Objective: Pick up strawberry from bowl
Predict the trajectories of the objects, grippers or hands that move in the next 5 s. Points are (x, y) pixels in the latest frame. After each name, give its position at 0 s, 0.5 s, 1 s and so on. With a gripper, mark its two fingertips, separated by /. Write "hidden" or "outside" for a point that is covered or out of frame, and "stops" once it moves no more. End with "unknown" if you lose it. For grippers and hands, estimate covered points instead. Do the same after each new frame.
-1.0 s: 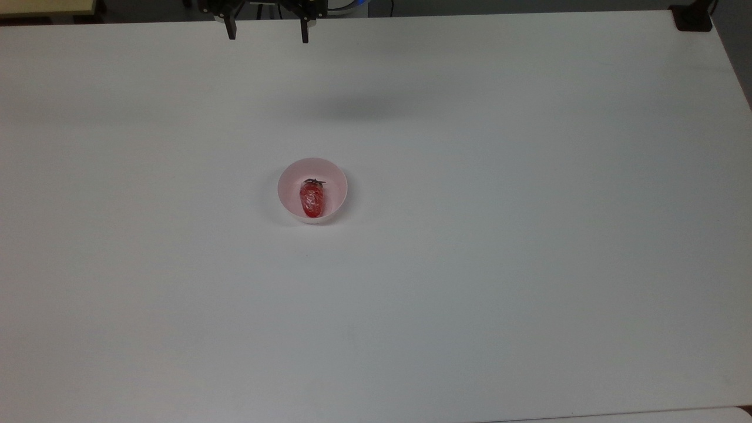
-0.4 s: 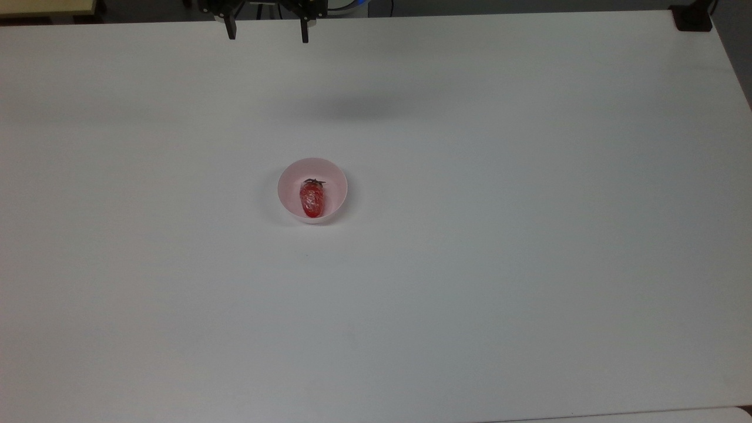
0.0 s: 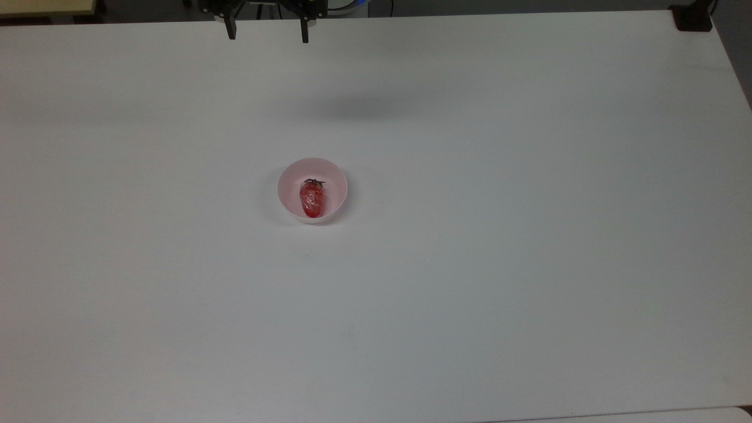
red strawberry: (311, 197) (311, 197) (311, 197) (311, 197) (311, 197) (311, 197) (311, 199) (310, 201) (309, 194) (300, 138) (270, 106)
gripper: (237, 36)/(302, 39) (238, 37)/(302, 40) (237, 60)/(300, 54) (240, 118)/(297, 124) (286, 165)/(323, 178) (290, 181)/(323, 195) (299, 198)/(327, 209) (304, 201)/(324, 208) (302, 192)/(322, 199) (290, 138)/(313, 141) (258, 107)/(280, 107)

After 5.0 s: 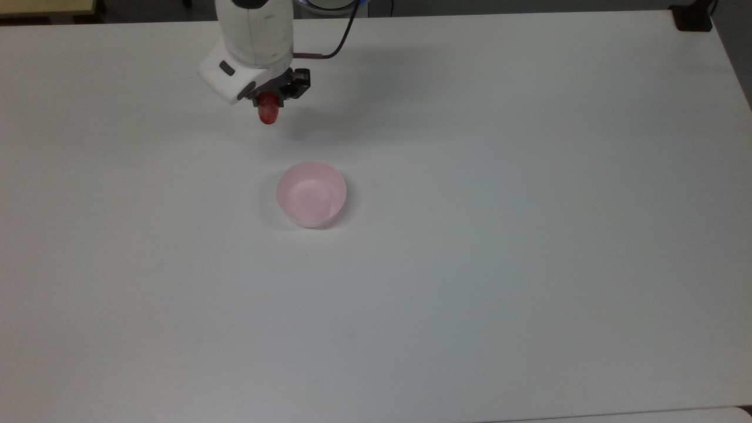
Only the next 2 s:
red strawberry: (269, 106) (257, 124) (255, 130) stops
gripper: (258, 107)/(279, 107) (246, 134)/(267, 134) (223, 126)/(272, 132) (219, 37)/(281, 47) (229, 41)/(293, 47)

